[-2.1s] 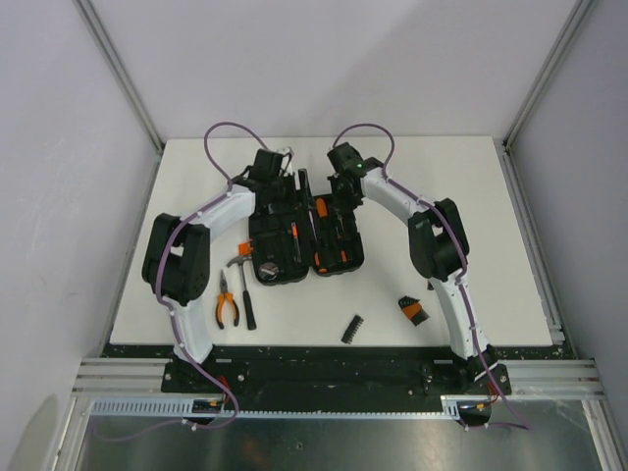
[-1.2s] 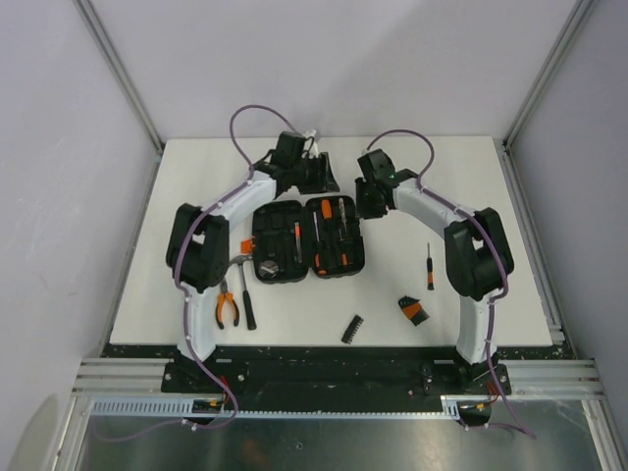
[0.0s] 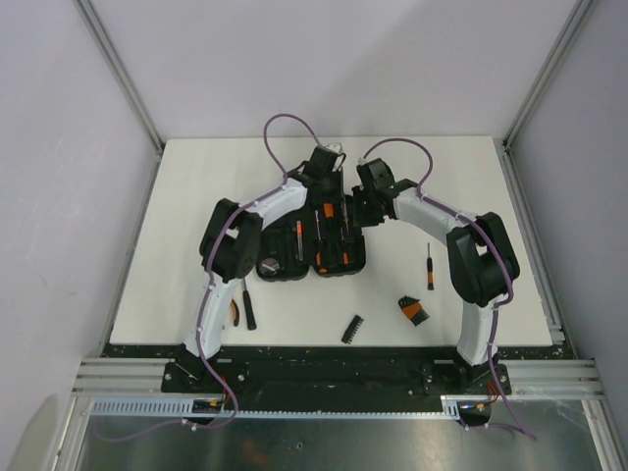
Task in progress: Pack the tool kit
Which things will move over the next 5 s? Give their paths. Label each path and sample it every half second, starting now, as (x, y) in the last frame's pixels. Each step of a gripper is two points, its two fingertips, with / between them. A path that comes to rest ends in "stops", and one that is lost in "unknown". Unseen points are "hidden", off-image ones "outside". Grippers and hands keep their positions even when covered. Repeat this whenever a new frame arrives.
robot's right gripper: (354, 224)/(358, 224) (350, 226)/(350, 226) (354, 211)/(354, 211) (349, 201)/(349, 201) (354, 192)/(357, 193) (351, 185)/(351, 185) (354, 196)/(354, 196) (352, 196)/(352, 196) (351, 198)/(351, 198) (352, 199)/(353, 199) (353, 184)/(355, 184)

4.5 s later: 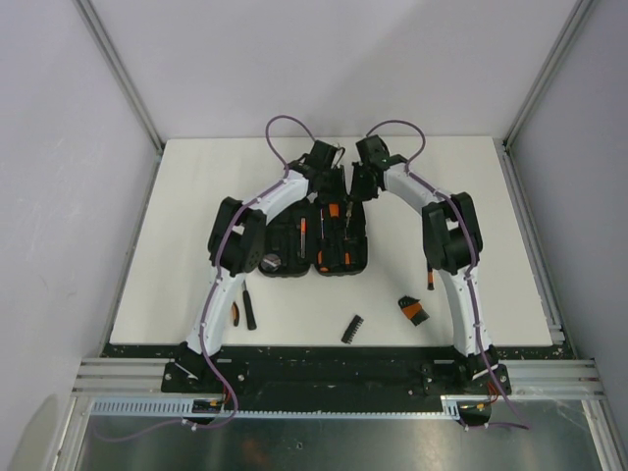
robot's left gripper: (342, 203)/(348, 202) (340, 194)/(348, 193) (347, 188)/(349, 187) (349, 200)/(351, 199) (351, 202)/(352, 202) (352, 205)/(352, 205) (342, 198)/(348, 197) (334, 194)/(342, 192) (341, 198)/(346, 197) (341, 201)/(344, 201) (343, 201)/(343, 201)
robot's right gripper: (352, 199)/(354, 199) (352, 184)/(354, 184) (348, 203)/(348, 203) (351, 213)/(352, 213) stops

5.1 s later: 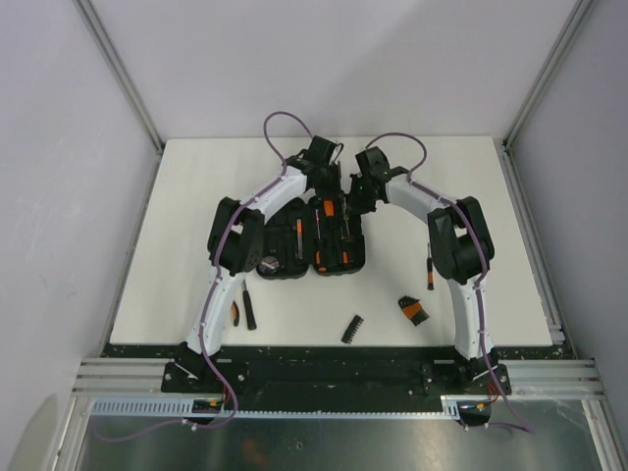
robot's left gripper: (343, 201)/(343, 201) (344, 201)/(344, 201) (344, 201)/(344, 201) (344, 201)/(344, 201) (344, 201)/(344, 201) (344, 201)/(344, 201) (344, 202)/(344, 202) (344, 203)/(344, 203) (338, 193)/(348, 192) (330, 196)/(340, 194) (333, 202)/(340, 201)
robot's right gripper: (348, 214)/(348, 214) (348, 214)/(348, 214) (349, 215)/(349, 215) (348, 216)/(348, 216) (347, 216)/(347, 216) (347, 215)/(347, 215) (347, 216)/(347, 216) (346, 214)/(348, 215) (362, 194)/(365, 195) (347, 192)/(352, 192) (345, 201)/(346, 201)

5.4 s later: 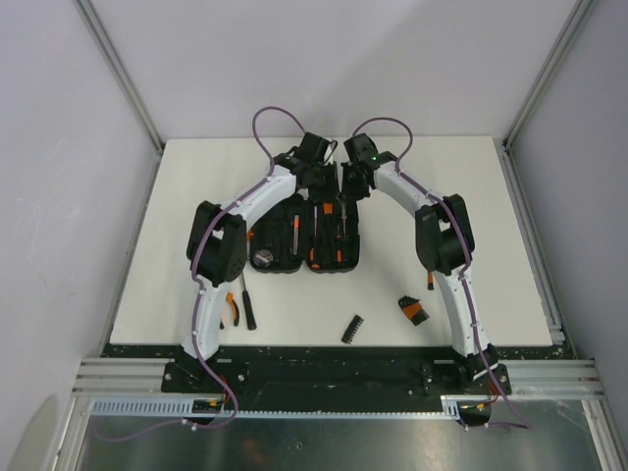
robot's left gripper: (336, 202)/(341, 201) (336, 204)/(340, 203) (330, 209)/(336, 208) (293, 200)/(308, 198) (319, 226)/(333, 224) (323, 236)/(330, 234) (325, 236)/(330, 233) stops
robot's right gripper: (345, 201)/(345, 201) (345, 203)/(345, 203) (345, 206)/(350, 206) (347, 207)/(352, 207) (344, 216)/(347, 216) (345, 216)/(347, 216) (346, 217)/(348, 218) (346, 221)/(347, 221) (347, 226)/(348, 227) (349, 228)/(349, 228) (349, 232)/(349, 232)

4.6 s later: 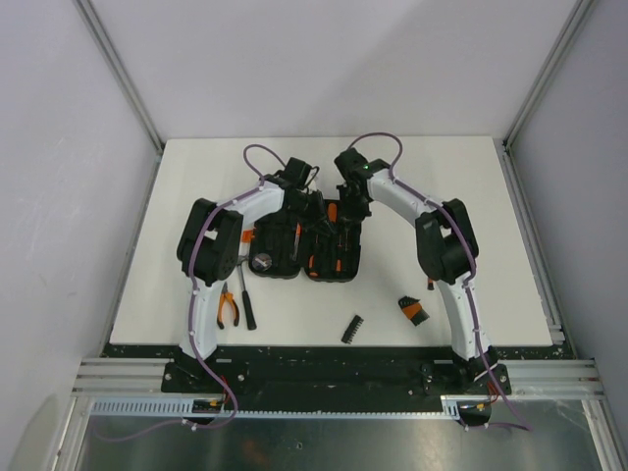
robot's left gripper: (330, 235)/(334, 233) (330, 235)/(334, 233) (331, 231)/(337, 229) (327, 226)/(335, 224) (327, 225)/(333, 223) (327, 224)/(333, 222) (327, 223)/(332, 222) (326, 226)/(331, 225) (325, 221)/(331, 220) (330, 224)/(335, 223) (343, 223)/(345, 222)
robot's right gripper: (349, 228)/(349, 228) (349, 232)/(349, 232) (350, 219)/(357, 220) (352, 197)/(357, 198) (348, 208)/(350, 208) (350, 209)/(350, 209) (349, 211)/(349, 211) (349, 211)/(349, 211) (349, 197)/(354, 197) (348, 204)/(350, 204) (349, 205)/(349, 205)

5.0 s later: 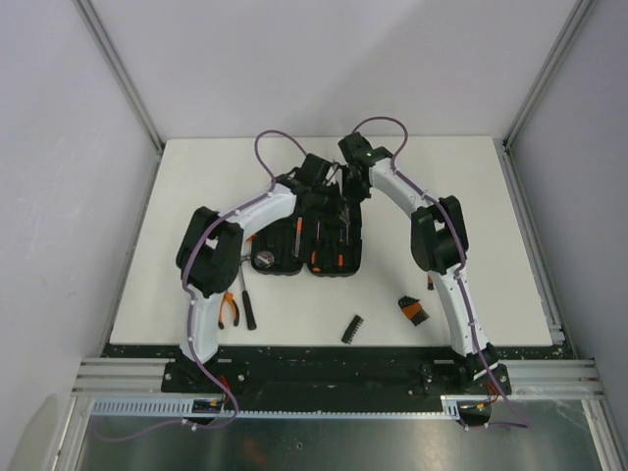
robot's left gripper: (346, 223)/(348, 223) (356, 230)/(356, 230) (342, 223)/(345, 222) (342, 213)/(345, 212) (342, 213)/(342, 213) (329, 203)/(331, 203) (332, 191)/(334, 190) (336, 198)/(337, 198) (338, 202)/(338, 202) stops

